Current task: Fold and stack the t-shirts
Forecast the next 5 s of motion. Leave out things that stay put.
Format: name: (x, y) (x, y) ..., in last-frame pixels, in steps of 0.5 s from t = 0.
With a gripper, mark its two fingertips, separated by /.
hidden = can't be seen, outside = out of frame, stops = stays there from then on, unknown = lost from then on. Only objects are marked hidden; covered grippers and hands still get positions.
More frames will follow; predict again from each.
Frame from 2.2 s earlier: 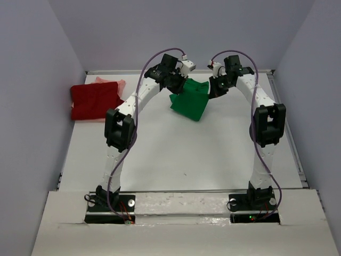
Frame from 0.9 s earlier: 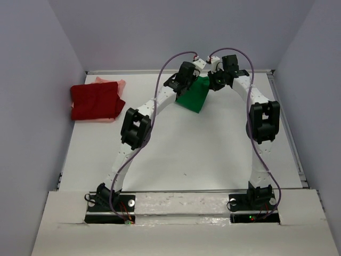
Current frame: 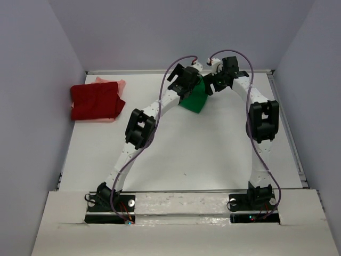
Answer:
green t-shirt: (192, 94) (191, 94) (191, 94) (190, 96) (190, 105) (194, 120) (196, 124) (196, 124) (195, 124) (195, 118) (195, 113)
robot's left gripper: (171, 76)/(184, 84) (126, 72)/(143, 77) (116, 91)/(134, 96) (113, 93)/(131, 98) (110, 98)/(128, 103) (112, 100)/(131, 105) (116, 96)/(134, 101) (116, 97)/(134, 103) (117, 98)/(135, 104) (119, 99)/(136, 105) (122, 99)/(139, 105)
robot's right gripper: (204, 92)/(215, 86) (191, 102)/(199, 93) (189, 96)/(199, 88) (188, 104)/(197, 96) (188, 114)/(197, 107) (196, 137)/(201, 128) (194, 115)/(200, 103) (201, 129)/(206, 118) (197, 128)/(202, 119) (198, 120)/(198, 119) (199, 114)/(199, 113)

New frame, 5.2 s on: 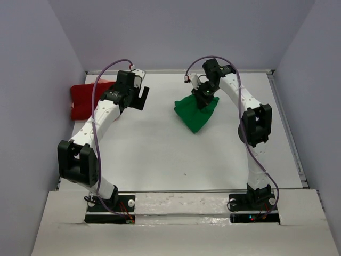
green t-shirt: (196, 111) (197, 108) (197, 104) (198, 103) (199, 101) (201, 99) (202, 97) (202, 95) stops
robot's left gripper: (123, 98)/(140, 104) (124, 97)/(141, 104) (126, 99)/(142, 106) (128, 101)/(145, 108) (129, 101)/(145, 109) (129, 104)/(145, 112) (129, 104)/(145, 112) (129, 105)/(145, 113) (128, 103)/(144, 111) stops
robot's right gripper: (199, 108)/(199, 107) (200, 104)/(201, 104) (199, 97)/(199, 96) (201, 95)/(202, 94) (204, 92)/(205, 91) (206, 93)/(207, 93) (207, 95)/(212, 87) (207, 92)/(217, 80) (211, 84)/(220, 71) (213, 72)/(223, 57) (202, 88)/(210, 73)

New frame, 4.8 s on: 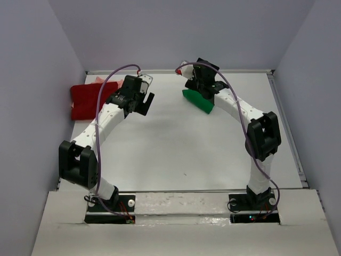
robot's left gripper: (127, 101)/(143, 109) (126, 100)/(143, 108) (126, 102)/(142, 110) (126, 101)/(142, 109) (126, 101)/(143, 109) (125, 101)/(142, 109) (125, 101)/(142, 109) (123, 101)/(140, 108) (115, 100)/(133, 106) stops
robot's right gripper: (205, 82)/(213, 66) (202, 94)/(206, 79) (202, 94)/(203, 80) (201, 91)/(202, 78) (203, 83)/(203, 70) (213, 76)/(214, 63) (212, 80)/(212, 67) (213, 71)/(217, 57) (215, 67)/(229, 53) (205, 103)/(217, 94) (201, 97)/(213, 88)

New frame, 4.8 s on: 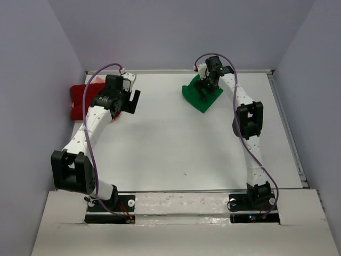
green t-shirt: (202, 93) (201, 93) (203, 102) (209, 117) (212, 124) (212, 124) (211, 123) (205, 123) (196, 124) stops
robot's left gripper: (115, 101)/(132, 107) (116, 103)/(133, 109) (117, 103)/(134, 109) (117, 104)/(134, 110) (117, 103)/(134, 109) (120, 102)/(136, 108) (122, 102)/(139, 109) (122, 102)/(139, 108) (123, 103)/(139, 109) (125, 104)/(141, 110) (125, 105)/(141, 112)
robot's right gripper: (202, 99)/(214, 90) (197, 97)/(209, 90) (196, 106)/(206, 99) (209, 132)/(216, 121) (212, 115)/(218, 101) (225, 125)/(236, 114) (227, 123)/(239, 112) (218, 114)/(229, 105) (203, 118)/(213, 108) (204, 108)/(214, 97) (202, 125)/(208, 113)

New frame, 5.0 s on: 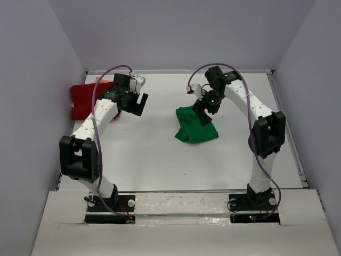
robot's left gripper: (125, 105)/(141, 112) (125, 105)/(141, 112) (125, 105)/(141, 112) (124, 104)/(140, 111) (124, 104)/(140, 111) (124, 105)/(140, 112) (137, 109)/(150, 114) (152, 122)/(161, 126) (149, 119)/(158, 123) (142, 113)/(152, 118) (142, 114)/(152, 119)
robot's right gripper: (202, 125)/(208, 113) (191, 136)/(196, 124) (190, 144)/(194, 132) (188, 134)/(193, 121) (193, 139)/(198, 124) (191, 137)/(197, 122) (192, 123)/(200, 107) (204, 128)/(212, 113) (196, 147)/(199, 131) (200, 136)/(207, 121) (197, 145)/(202, 130)

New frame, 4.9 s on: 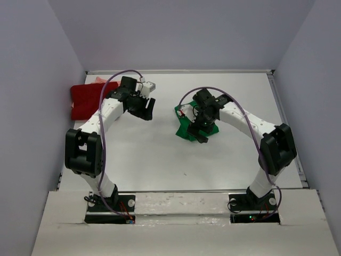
green t-shirt: (194, 122) (194, 120) (192, 117) (192, 116) (190, 115) (187, 114) (184, 112) (181, 110) (181, 110) (182, 108) (182, 108)
robot's left gripper: (142, 114)/(152, 118) (142, 114)/(152, 119) (142, 114)/(152, 118) (142, 114)/(152, 118) (148, 119)/(156, 122) (148, 120)/(156, 123) (145, 117)/(154, 121) (154, 128)/(160, 130) (167, 125)/(170, 126) (164, 113)/(168, 114) (154, 104)/(159, 105)
robot's right gripper: (199, 143)/(205, 128) (189, 152)/(192, 136) (193, 152)/(196, 135) (192, 145)/(195, 130) (198, 118)/(205, 102) (204, 119)/(211, 105) (194, 110)/(202, 97) (219, 85)/(233, 71) (230, 97)/(245, 83) (236, 96)/(251, 82) (236, 99)/(251, 85)

